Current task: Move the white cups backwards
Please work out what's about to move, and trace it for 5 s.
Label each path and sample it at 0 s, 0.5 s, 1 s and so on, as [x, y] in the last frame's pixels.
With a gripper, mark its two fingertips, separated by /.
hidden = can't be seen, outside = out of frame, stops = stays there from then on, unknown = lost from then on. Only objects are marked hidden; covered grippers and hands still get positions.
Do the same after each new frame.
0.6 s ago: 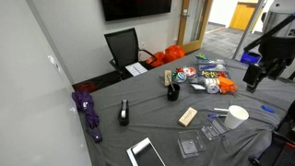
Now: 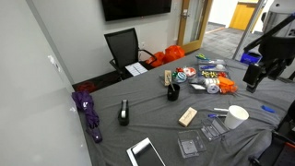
gripper: [270, 78]/[250, 89] [270, 78]/[250, 89] [265, 74]/[248, 84] [255, 75]/[240, 81] [253, 84]/[241, 89] [253, 89]/[243, 94] [251, 92]/[241, 97] [250, 92]/[240, 97] [245, 99]/[234, 104] [242, 104]/[230, 111] [241, 109]/[229, 116]

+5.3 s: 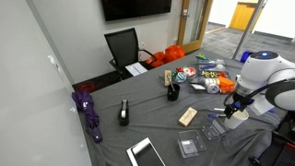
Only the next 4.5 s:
white cup: [236, 119] [236, 119] [237, 116] [230, 109] [218, 98] [207, 97] [200, 95] [198, 95] stops
gripper: [239, 110]/[228, 117] [235, 113]/[229, 117] [232, 115]/[232, 115] [225, 107]/[224, 107] [211, 94]/[211, 94] [198, 93]/[198, 93] [194, 91]/[194, 91] [192, 91]/[192, 90] [193, 91]/[189, 90] [197, 89]/[185, 86]

